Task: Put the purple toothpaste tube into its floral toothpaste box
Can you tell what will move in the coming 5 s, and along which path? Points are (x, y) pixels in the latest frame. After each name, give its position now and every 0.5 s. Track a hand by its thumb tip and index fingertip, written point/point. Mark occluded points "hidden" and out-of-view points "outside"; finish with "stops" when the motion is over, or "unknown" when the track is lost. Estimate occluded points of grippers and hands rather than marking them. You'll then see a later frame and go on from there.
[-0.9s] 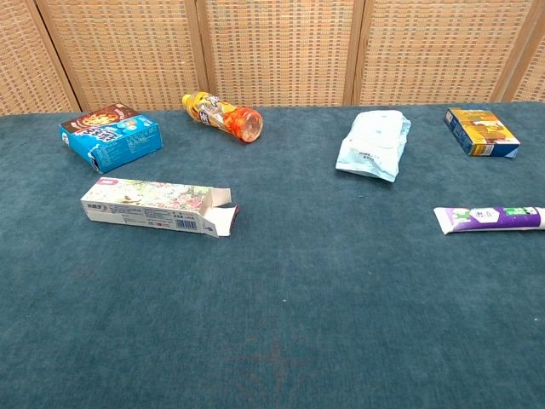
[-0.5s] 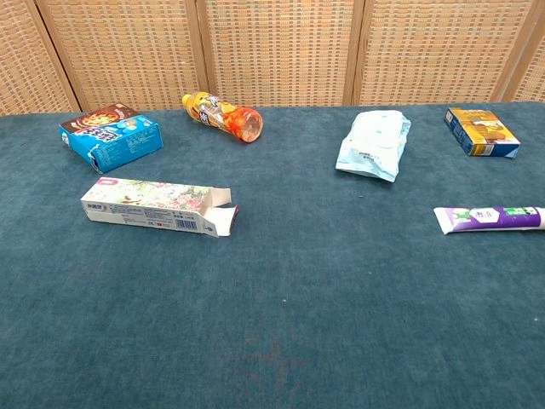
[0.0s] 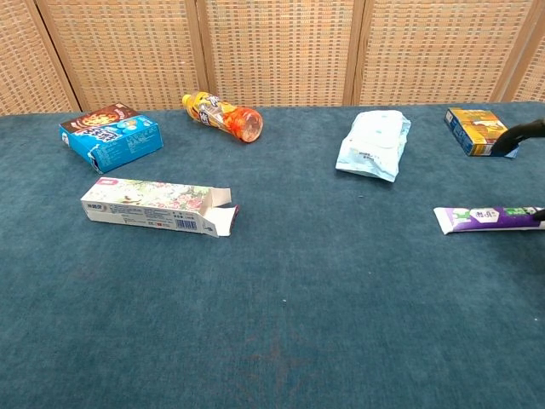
purple toothpaste tube: (493, 219) (493, 219) (493, 219) (492, 215) (497, 192) (497, 180) (504, 178) (516, 170) (516, 104) (487, 16) (450, 5)
floral toothpaste box: (158, 206) (158, 206) (158, 206) (158, 206) (158, 206) (158, 206) (159, 206) (157, 203) (194, 144) (285, 116) (345, 90)
left robot hand: outside outside outside outside outside (37, 204)/(97, 130) (107, 210)/(156, 145) (136, 221)/(168, 172) (175, 176)/(189, 119) (262, 156)/(268, 93) (321, 135)/(321, 70)
right robot hand: (533, 216)/(492, 153) (499, 228)/(473, 186) (511, 237)/(491, 204) (515, 231)/(505, 206) (526, 206)/(516, 182) (530, 193)/(518, 167) (541, 192)/(528, 165) outside outside outside outside

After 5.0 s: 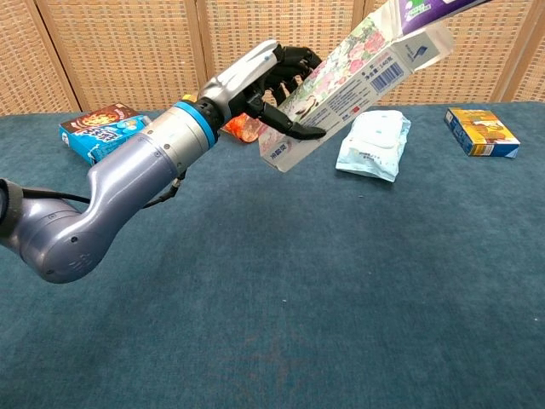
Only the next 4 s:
purple toothpaste tube: (447, 5) (468, 16) (443, 38) hidden hidden hidden hidden hidden hidden
floral toothpaste box: (349, 88) (354, 97) (366, 101) (379, 99) (367, 99) (289, 129) (212, 191) (201, 223) (202, 226)
left robot hand: (324, 134)/(324, 68) (328, 143)/(328, 77) (336, 149)/(340, 80) (351, 149)/(350, 80) (339, 150)/(338, 81) (261, 173)/(272, 107) (184, 219)/(216, 154) (148, 223)/(191, 142) (111, 196)/(152, 101)

